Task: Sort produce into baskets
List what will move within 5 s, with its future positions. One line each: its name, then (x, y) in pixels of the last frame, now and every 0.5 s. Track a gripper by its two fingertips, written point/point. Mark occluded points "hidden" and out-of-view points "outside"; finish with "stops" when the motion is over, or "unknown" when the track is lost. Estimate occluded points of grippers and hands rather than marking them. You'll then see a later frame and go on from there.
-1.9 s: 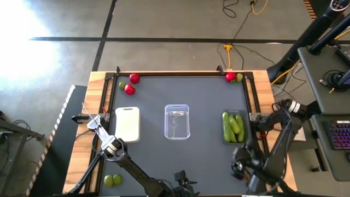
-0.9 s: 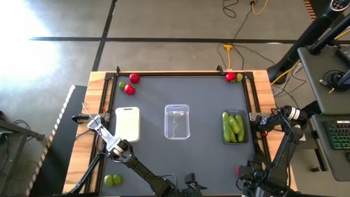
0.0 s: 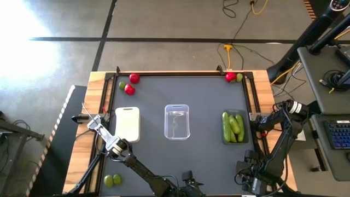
red tomato: hidden (241, 165) (222, 169) (194, 136) (178, 116) (177, 117) (183, 115) (184, 112) stops
robot's left gripper: (205, 185)/(207, 194) (204, 182)/(206, 190) (193, 174)/(196, 182) (181, 166)/(184, 173) (178, 152)/(181, 159) (179, 150)/(182, 156) (178, 151)/(182, 157) (178, 153)/(181, 159) (176, 152)/(180, 158) stops
robot's right gripper: (242, 176)/(243, 165) (241, 174)/(243, 161) (222, 175)/(223, 164) (188, 141)/(189, 130) (176, 120)/(179, 111) (178, 122)/(180, 113) (181, 120)/(184, 109) (190, 104)/(196, 92) (216, 83)/(226, 75) (226, 79)/(237, 73) (223, 84)/(234, 80)

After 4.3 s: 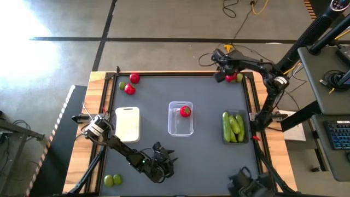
red tomato: (231, 77) (229, 78) (228, 78) (217, 88) (204, 100) (194, 106) (186, 110) (177, 115) stops
robot's left gripper: (175, 152)/(178, 158) (175, 153)/(178, 159) (176, 154)/(179, 160) (177, 154)/(180, 161) (175, 155)/(178, 161) (171, 148)/(175, 155) (168, 150)/(172, 156) (164, 143)/(168, 150) (144, 108)/(150, 112) (130, 88)/(137, 90) (132, 91)/(137, 95)
robot's right gripper: (225, 78)/(236, 72) (226, 81)/(237, 76) (222, 82)/(230, 79) (220, 85)/(227, 82) (204, 101)/(210, 95) (180, 126)/(183, 117) (173, 122)/(177, 113) (173, 119)/(177, 108) (187, 127)/(190, 113) (196, 137)/(199, 124) (198, 134)/(202, 121)

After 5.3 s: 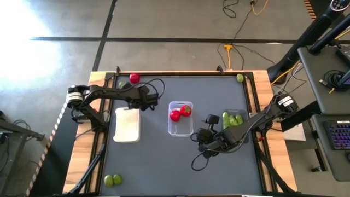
robot's left gripper: (132, 91)/(137, 95) (131, 84)/(135, 88) (131, 83)/(134, 88) (131, 82)/(135, 89) (130, 80)/(136, 89) (125, 81)/(135, 88) (124, 84)/(135, 89) (125, 88)/(136, 91) (129, 88)/(139, 91) (135, 91)/(143, 94) (158, 102)/(164, 108)

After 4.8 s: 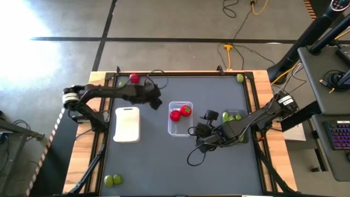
red tomato: (186, 111) (186, 111) (186, 111) (183, 111) (180, 111) stops
red tomato: hidden (167, 118) (177, 123) hidden hidden hidden (174, 125) stops
red tomato: (135, 78) (135, 78) (135, 78) (135, 78) (135, 78) (135, 78) (135, 78) hidden (135, 79) (138, 80) (142, 81)
robot's left gripper: (146, 93)/(154, 98) (171, 113)/(176, 121) (178, 117)/(182, 126) (176, 119)/(180, 127) (176, 121)/(180, 130) (175, 119)/(179, 129) (162, 103)/(167, 113) (135, 82)/(145, 87) (131, 74)/(141, 77) (130, 78)/(141, 80) (140, 80)/(148, 84)
robot's right gripper: (196, 132)/(200, 118) (194, 134)/(198, 120) (202, 130)/(207, 116) (202, 130)/(207, 116) (202, 130)/(207, 116) (202, 130)/(207, 116) (203, 130)/(207, 116) (198, 131)/(202, 117) (198, 125)/(202, 112) (198, 125)/(202, 112) (199, 128)/(203, 115)

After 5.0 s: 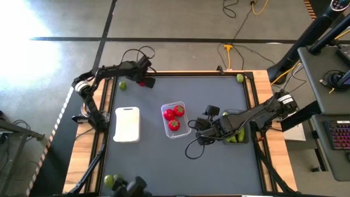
red tomato: (179, 111) (179, 111) (179, 111) (178, 111) (178, 111) (179, 111) (183, 112) (187, 112) stops
red tomato: (169, 114) (169, 114) hidden hidden hidden (169, 114) (173, 113) (176, 113) stops
red tomato: (142, 81) (170, 97) (174, 107) (179, 116) (182, 124) (181, 124) (184, 125) stops
robot's left gripper: (140, 80)/(148, 84) (169, 94)/(174, 101) (180, 114)/(184, 123) (180, 118)/(185, 129) (180, 112)/(185, 124) (150, 104)/(157, 114) (159, 104)/(167, 113) (155, 128)/(162, 140) (128, 171)/(135, 184) (115, 173)/(122, 185) (114, 169)/(121, 181)
robot's right gripper: (199, 128)/(203, 115) (201, 132)/(205, 119) (207, 138)/(212, 125) (208, 139)/(212, 126) (208, 140)/(212, 126) (210, 140)/(214, 126) (210, 139)/(214, 126) (209, 140)/(213, 127) (207, 141)/(211, 128) (205, 147)/(209, 133) (209, 155)/(212, 141)

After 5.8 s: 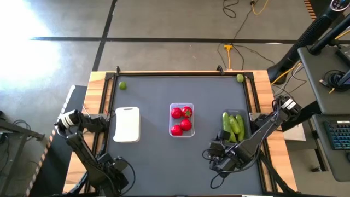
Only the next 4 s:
white plastic basket: (127, 125) (127, 125) (127, 125) (127, 125) (126, 124) (122, 119) stops
robot's left gripper: (116, 167)/(121, 174) (125, 153)/(129, 160) (133, 131)/(137, 138) (122, 113)/(128, 117) (123, 113)/(129, 117) (123, 113)/(130, 116) (118, 109)/(127, 111) (126, 113)/(134, 117) (119, 121)/(126, 126)

